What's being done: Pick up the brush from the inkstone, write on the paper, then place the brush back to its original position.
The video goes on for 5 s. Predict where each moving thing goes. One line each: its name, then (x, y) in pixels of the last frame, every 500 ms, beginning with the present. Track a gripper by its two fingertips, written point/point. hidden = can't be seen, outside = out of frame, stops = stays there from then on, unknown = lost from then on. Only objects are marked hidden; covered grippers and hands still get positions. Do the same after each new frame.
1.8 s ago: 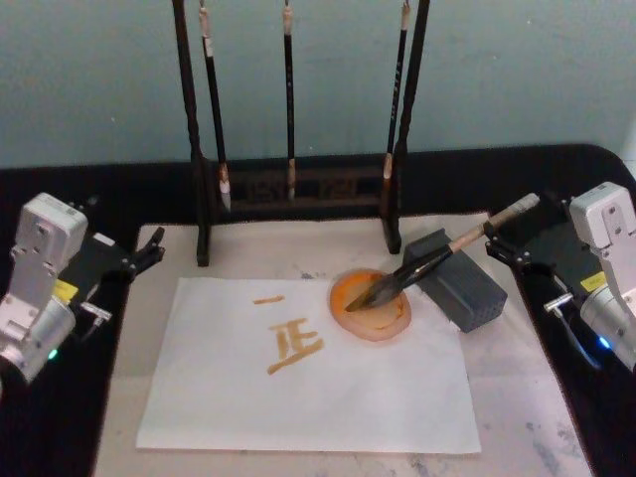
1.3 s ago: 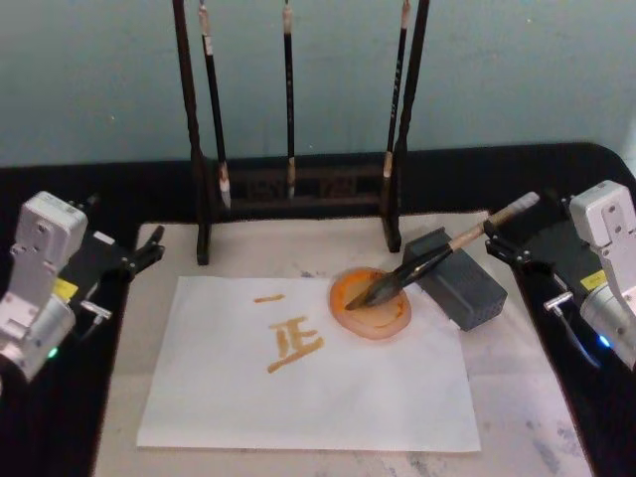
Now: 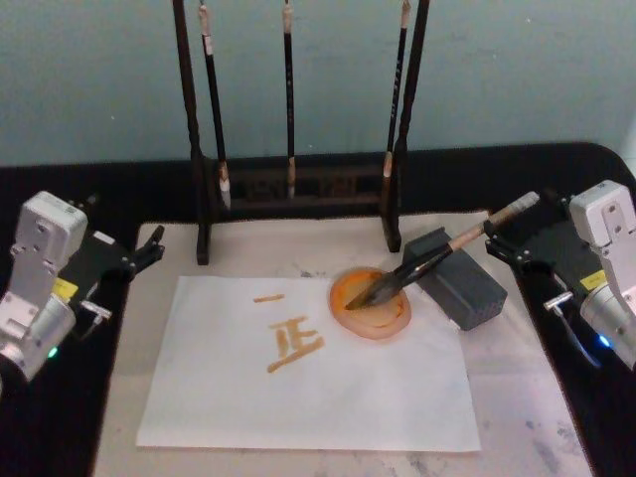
robot's right gripper: (487, 221)/(545, 188) (486, 223)/(543, 190) (485, 215)/(540, 200) (488, 211)/(528, 228) (475, 212)/(506, 238) (467, 206)/(495, 235) (461, 208)/(489, 239) (459, 213)/(488, 243) (460, 214)/(486, 240) (467, 221)/(480, 233) (472, 226)/(477, 231)

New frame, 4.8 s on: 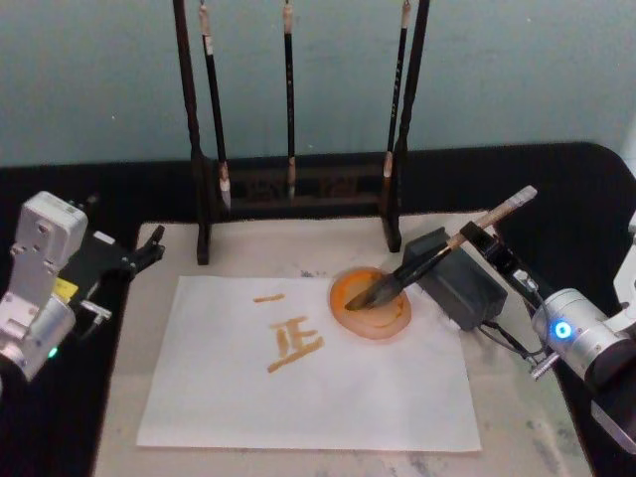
large calligraphy brush: (439, 250) (439, 250) (432, 226) (424, 202) (391, 190) (347, 196) (310, 205) (293, 209) (289, 213) (287, 220) (287, 229)
robot's right gripper: (472, 226)/(477, 231) (472, 226)/(477, 231) (460, 204)/(466, 208) (452, 171)/(459, 172) (405, 160)/(413, 157) (352, 171)/(361, 165) (308, 183)/(316, 176) (291, 185)/(299, 178) (286, 188)/(294, 181) (285, 197)/(292, 190) (284, 209)/(292, 201)

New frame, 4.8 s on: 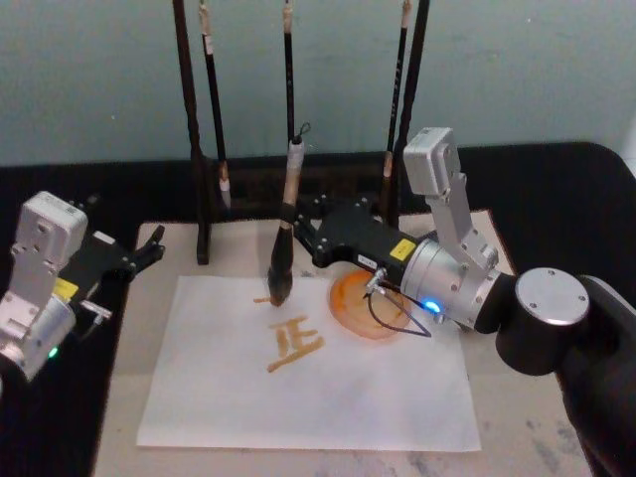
large calligraphy brush: (286, 225) (287, 236) (306, 209) (349, 186) (420, 184) (446, 208) (444, 225) (440, 233) (438, 239) stops
robot's right gripper: (284, 203)/(292, 195) (285, 217)/(292, 208) (296, 192)/(304, 184) (353, 155)/(361, 148) (447, 152)/(454, 151) (476, 184)/(481, 187) (474, 197)/(478, 201) (471, 206)/(475, 210) (469, 213)/(473, 217) (469, 212)/(473, 217) (462, 205)/(476, 220)

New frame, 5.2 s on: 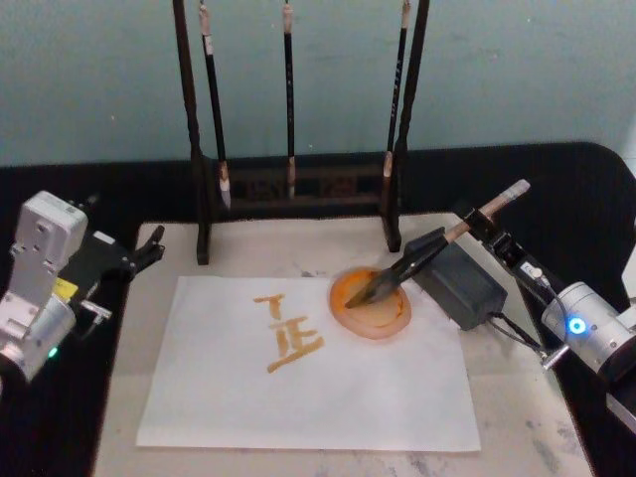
robot's right gripper: (461, 203)/(478, 223) (459, 201)/(480, 225) (465, 209)/(487, 232) (474, 232)/(509, 245) (444, 240)/(503, 223) (442, 247)/(502, 221) stops

